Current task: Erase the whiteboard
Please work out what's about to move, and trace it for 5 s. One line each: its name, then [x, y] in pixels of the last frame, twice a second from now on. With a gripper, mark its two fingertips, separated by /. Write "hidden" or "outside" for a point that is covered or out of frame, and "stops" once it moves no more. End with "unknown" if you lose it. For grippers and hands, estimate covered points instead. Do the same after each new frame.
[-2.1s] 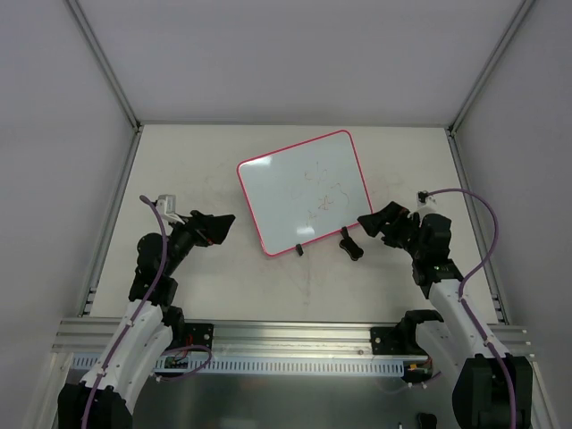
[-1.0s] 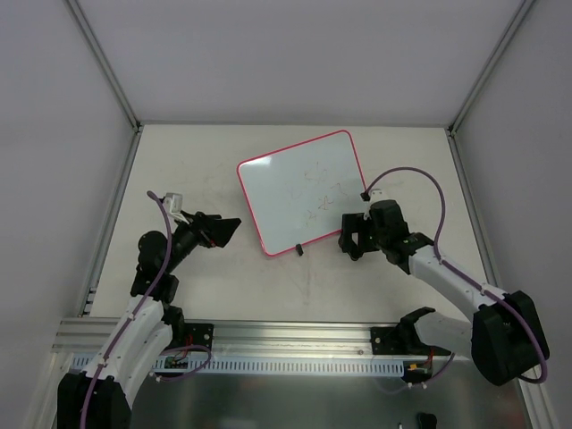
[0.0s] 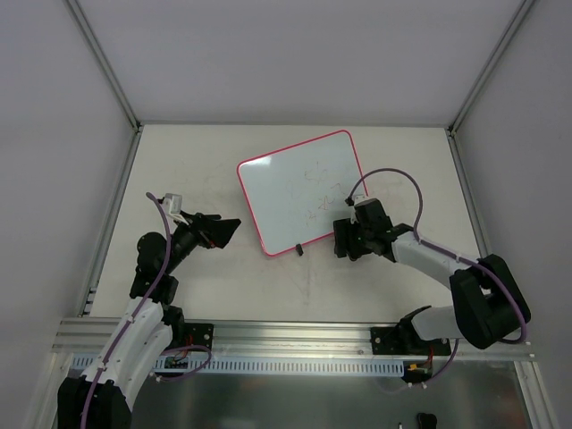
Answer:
black bone-shaped eraser: [351, 248] [349, 248] [347, 247] [345, 240] [344, 233] [335, 223] [322, 212] [309, 201] [293, 197] [275, 195] [273, 195]
left gripper: [240, 221]/[221, 216] [240, 221]/[221, 216] [242, 221]/[222, 215] [246, 218]/[228, 212] [251, 215]/[234, 209] [256, 210]/[241, 205] [259, 208]/[249, 204] [263, 206]/[256, 203] [264, 206]/[258, 204] stops
right gripper: [337, 250]/[356, 253] [340, 250]/[353, 251] [342, 248]/[351, 247] [341, 241]/[350, 240] [340, 235]/[349, 233] [332, 224]/[341, 222] [319, 213]/[328, 211] [306, 202]/[315, 199] [289, 198]/[298, 196] [272, 196]/[281, 193] [270, 195]/[279, 193]

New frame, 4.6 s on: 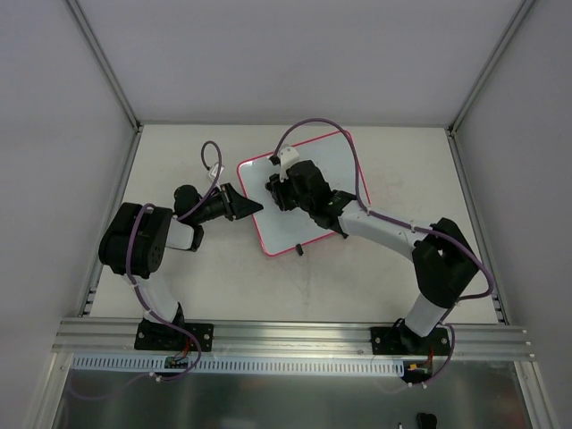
black bone-shaped eraser: [273, 195] [273, 195] [276, 192] [286, 183] [321, 162] [331, 164] [321, 171] [283, 185] [270, 194] [276, 196] [301, 188]
right gripper: [270, 196]/[279, 193] [270, 195]/[279, 192] [272, 192]/[281, 190] [282, 184]/[291, 181] [318, 162]/[327, 161] [328, 164]/[337, 163] [318, 171]/[327, 170] [279, 186]/[288, 183] [268, 195]/[277, 193] [273, 197]/[282, 195] [298, 189]/[307, 187]

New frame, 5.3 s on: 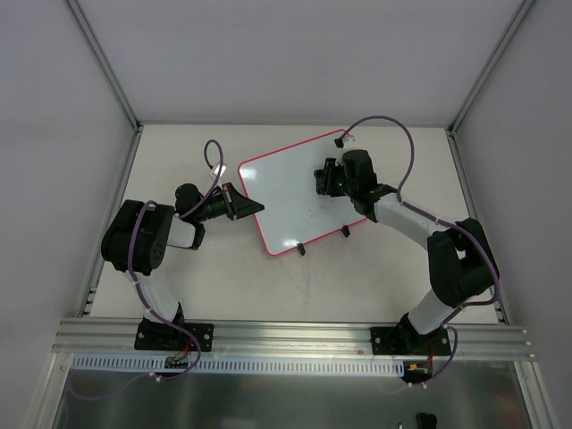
black bone-shaped eraser: [320, 182] [340, 183] [344, 184] [320, 191] [292, 200] [265, 208] [263, 213] [292, 222] [315, 207] [338, 200] [351, 198]
right gripper: [317, 181]/[326, 181] [337, 181]/[346, 184] [341, 182]/[350, 185] [317, 190]/[326, 192] [289, 200]/[298, 200] [262, 209]/[271, 207] [259, 214]/[268, 212] [288, 222]/[297, 221] [312, 206]/[321, 207] [336, 198]/[344, 202] [349, 195]/[357, 199]

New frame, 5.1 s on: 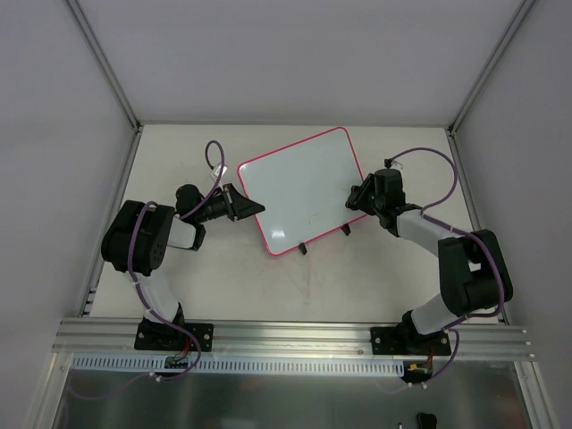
black bone-shaped eraser: [352, 198] [343, 194] [334, 191] [333, 187] [341, 170] [342, 171] [331, 188] [316, 199] [298, 213] [292, 221] [307, 216]
right gripper: [349, 195]/[357, 199] [340, 192]/[348, 196] [331, 189]/[339, 192] [331, 185]/[339, 188] [339, 168]/[347, 171] [339, 169]/[347, 172] [328, 187]/[336, 188] [312, 199]/[321, 199] [294, 214]/[303, 212] [288, 222]/[297, 220] [303, 216]/[312, 216]

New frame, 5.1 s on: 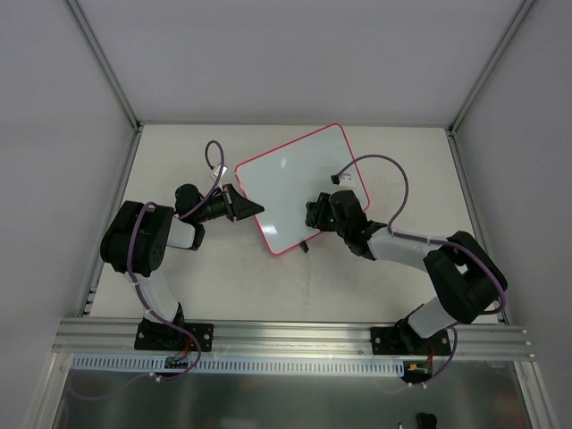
black bone-shaped eraser: [311, 214] [321, 210] [317, 209] [299, 215] [293, 230] [317, 252] [335, 268] stops
left gripper: [265, 210]/[262, 207] [265, 210]/[262, 207] [264, 209]/[261, 207] [263, 208]/[260, 206] [263, 208]/[260, 206] [264, 208]/[261, 206] [264, 208]/[261, 206] [264, 209]/[260, 206] [264, 212]/[256, 207] [255, 213]/[240, 207] [235, 211]/[214, 207]
right gripper: [307, 214]/[316, 214] [318, 209]/[326, 210] [314, 208]/[323, 209] [295, 215]/[304, 215] [290, 230]/[299, 229] [313, 252]/[322, 250] [327, 270]/[340, 269] [325, 274]/[344, 274] [324, 271]/[346, 272] [326, 265]/[350, 268] [333, 254]/[359, 266]

